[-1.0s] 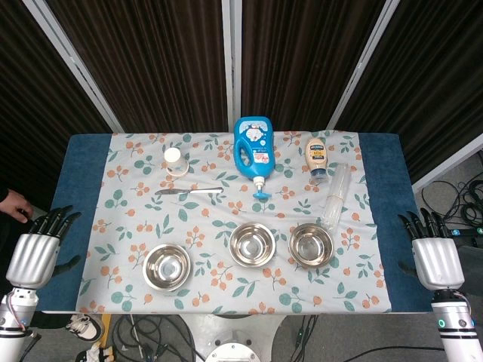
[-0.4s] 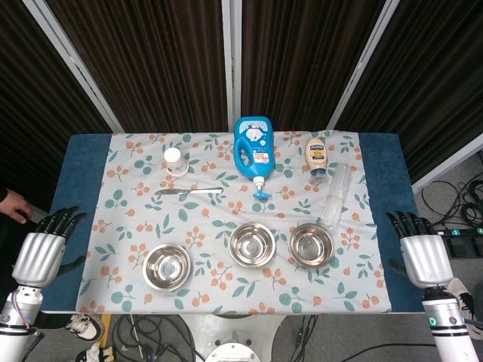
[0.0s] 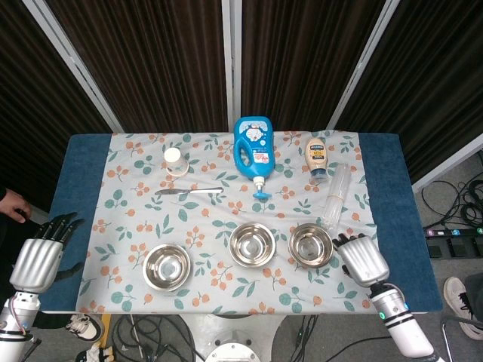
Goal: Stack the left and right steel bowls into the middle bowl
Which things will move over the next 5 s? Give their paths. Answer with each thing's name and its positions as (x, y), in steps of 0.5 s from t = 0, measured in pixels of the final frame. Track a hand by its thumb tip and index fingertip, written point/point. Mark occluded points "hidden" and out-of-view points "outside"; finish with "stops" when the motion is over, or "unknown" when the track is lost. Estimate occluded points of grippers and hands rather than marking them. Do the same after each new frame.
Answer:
steel bowl: (311, 245) (311, 245) (311, 245) (311, 245) (305, 241) (278, 238) (253, 246) stops
left robot hand: (83, 264)/(84, 220) (78, 265)/(78, 222) (73, 265)/(74, 221) (73, 265)/(74, 221) (73, 264)/(75, 220) (72, 262)/(72, 219) (68, 262)/(66, 218) (73, 261)/(72, 216) (99, 278)/(112, 240) (144, 281)/(152, 275) (156, 289)/(166, 281)
right robot hand: (343, 267)/(333, 241) (318, 268)/(315, 250) (309, 266)/(303, 247) (307, 266)/(300, 248) (302, 264)/(294, 244) (277, 261)/(268, 241) (257, 268)/(248, 247) (262, 256)/(250, 229) (306, 238)/(288, 198) (340, 225)/(331, 181) (347, 224)/(340, 180)

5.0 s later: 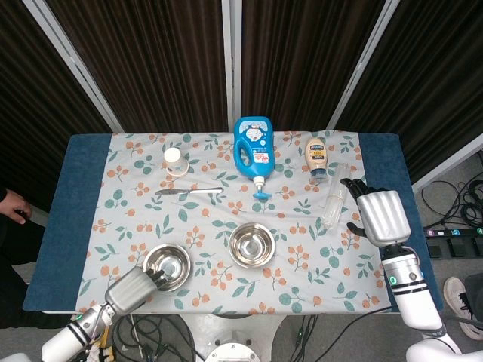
steel bowl: (167, 267) (165, 268) (165, 268) (177, 271) (183, 267) (209, 256) (249, 245) stops
left robot hand: (156, 289)/(166, 281) (164, 290)/(173, 277) (172, 292)/(180, 278) (177, 292)/(183, 278) (180, 290)/(186, 273) (204, 280)/(212, 262) (244, 266)/(253, 249) (241, 255)/(254, 239) (184, 241)/(197, 215) (112, 245)/(122, 203) (91, 251)/(95, 207)
right robot hand: (347, 224)/(340, 180) (356, 222)/(352, 179) (360, 222)/(355, 179) (363, 222)/(358, 179) (365, 222)/(361, 179) (371, 215)/(372, 168) (390, 207)/(395, 158) (396, 207)/(403, 158) (396, 207)/(403, 158) (395, 207)/(404, 154) (395, 207)/(405, 149)

